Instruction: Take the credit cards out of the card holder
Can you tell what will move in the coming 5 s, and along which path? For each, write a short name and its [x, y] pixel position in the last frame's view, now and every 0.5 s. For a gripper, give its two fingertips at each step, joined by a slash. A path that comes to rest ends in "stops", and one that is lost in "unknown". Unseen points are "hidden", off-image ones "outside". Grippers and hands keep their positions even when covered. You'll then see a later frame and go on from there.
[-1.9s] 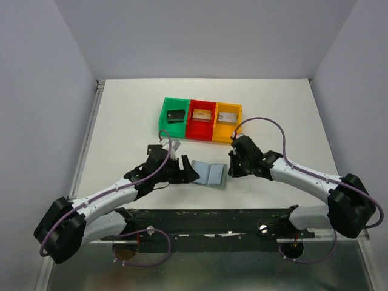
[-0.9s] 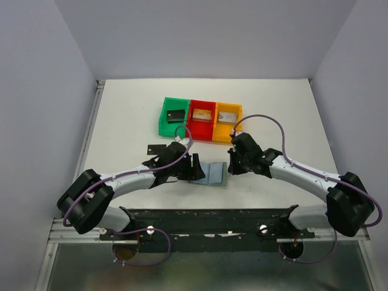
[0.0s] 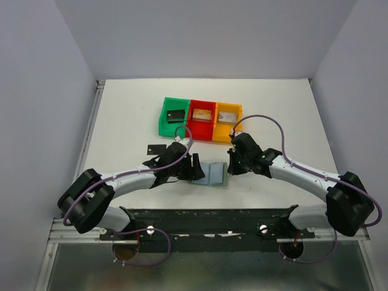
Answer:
robot's left gripper: [194, 175]/[204, 175] [200, 176]/[210, 177] [208, 176]/[217, 178] [223, 175]/[231, 178] [206, 171]/[215, 173] [198, 175]/[209, 177] [196, 174]/[206, 175] [196, 175]/[207, 176] [201, 177]/[211, 178] [206, 177]/[215, 179] [211, 177]/[220, 179]

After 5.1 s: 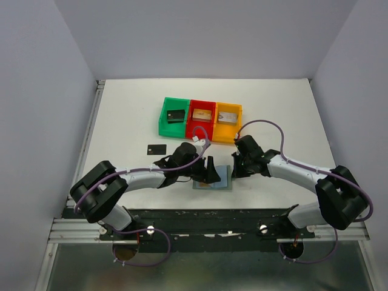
robot's left gripper: [212, 176]/[220, 179] [222, 173]/[230, 177] [208, 169]/[217, 172] [200, 173]/[200, 173] [201, 174]/[201, 174] [200, 174]/[200, 174] [203, 174]/[203, 174] [203, 176]/[203, 176] stops
robot's right gripper: [233, 176]/[233, 176] [235, 174]/[239, 174] [230, 168]/[233, 167] [210, 170]/[214, 170] [210, 178]/[215, 179] [210, 178]/[215, 179] [211, 176]/[215, 177] [210, 179]/[213, 179] [209, 178]/[212, 179] stops

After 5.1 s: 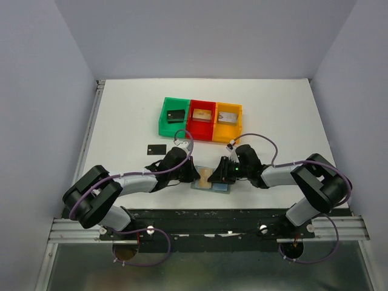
gold credit card: [206, 178] [206, 178] [206, 177] [207, 177] [209, 177] [210, 178] [210, 178] [213, 176] [223, 169] [227, 164] [222, 174]
robot's left gripper: [200, 176]/[200, 176] [201, 176]/[201, 176] [201, 177]/[201, 177] [201, 177]/[201, 177] [201, 177]/[201, 177] [201, 177]/[201, 177] [201, 177]/[201, 177] [200, 177]/[200, 177] [197, 179]/[197, 179] [196, 155]/[206, 158] [191, 159]/[197, 173]
robot's right gripper: [208, 180]/[210, 181] [209, 179]/[211, 180] [208, 177]/[211, 178] [204, 175]/[206, 177] [206, 177]/[208, 177] [209, 178]/[211, 179] [211, 179]/[212, 179] [216, 177]/[216, 177] [225, 171]/[225, 171] [234, 160]/[234, 160] [223, 182]/[223, 182]

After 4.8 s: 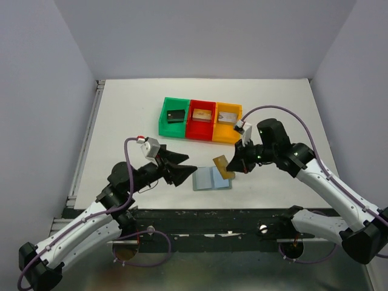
gold credit card: [224, 167] [218, 186] [215, 196] [214, 195] [208, 183] [192, 161] [179, 161] [181, 151] [185, 150] stops
robot's left gripper: [190, 155]/[197, 166] [201, 173]/[202, 186] [204, 181]/[203, 192] [207, 189]/[207, 191] [202, 187]/[202, 187] [187, 159]/[187, 159] [176, 159]/[176, 159] [178, 148]/[178, 148] [181, 149]/[181, 149] [180, 148]/[182, 147] [173, 146]/[177, 145]
robot's right gripper: [227, 169]/[227, 169] [220, 194]/[220, 194] [217, 195]/[217, 195] [216, 194]/[216, 194] [218, 185]/[221, 177] [220, 170]/[228, 163] [218, 174]/[226, 168] [219, 178]/[227, 172] stops

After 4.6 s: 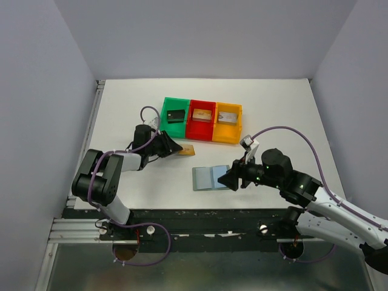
robot's left gripper: [179, 148]/[182, 147] [171, 146]/[175, 145] [165, 146]/[178, 143] [168, 170]/[184, 165] [184, 168]/[198, 167] [196, 173]/[206, 175] [195, 178]/[206, 179] [196, 180]/[207, 181] [198, 180]/[208, 182] [206, 181]/[216, 184] [217, 179]/[225, 183]
robot's right gripper: [218, 179]/[226, 173] [219, 179]/[227, 173] [229, 170]/[241, 168] [229, 174]/[241, 173] [234, 175]/[237, 175] [235, 175]/[235, 175] [234, 176]/[234, 176] [233, 175]/[233, 175] [232, 176]/[232, 176] stops

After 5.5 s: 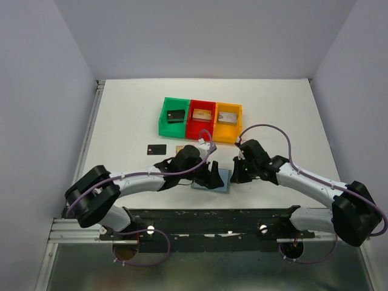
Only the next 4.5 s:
robot's left gripper: [214, 179]/[223, 184] [197, 179]/[210, 182] [195, 181]/[208, 184] [199, 182]/[211, 185] [205, 184]/[215, 188] [204, 181]/[215, 186] [190, 178]/[202, 181] [201, 171]/[203, 172] [206, 174]/[206, 174] [202, 180]/[202, 180]
robot's right gripper: [232, 180]/[232, 180] [232, 180]/[232, 180] [232, 181]/[232, 181] [232, 181]/[232, 181] [232, 181]/[232, 181] [233, 181]/[233, 181] [236, 173]/[239, 172] [214, 171]/[218, 171] [208, 176]/[212, 176] [209, 180]/[213, 180]

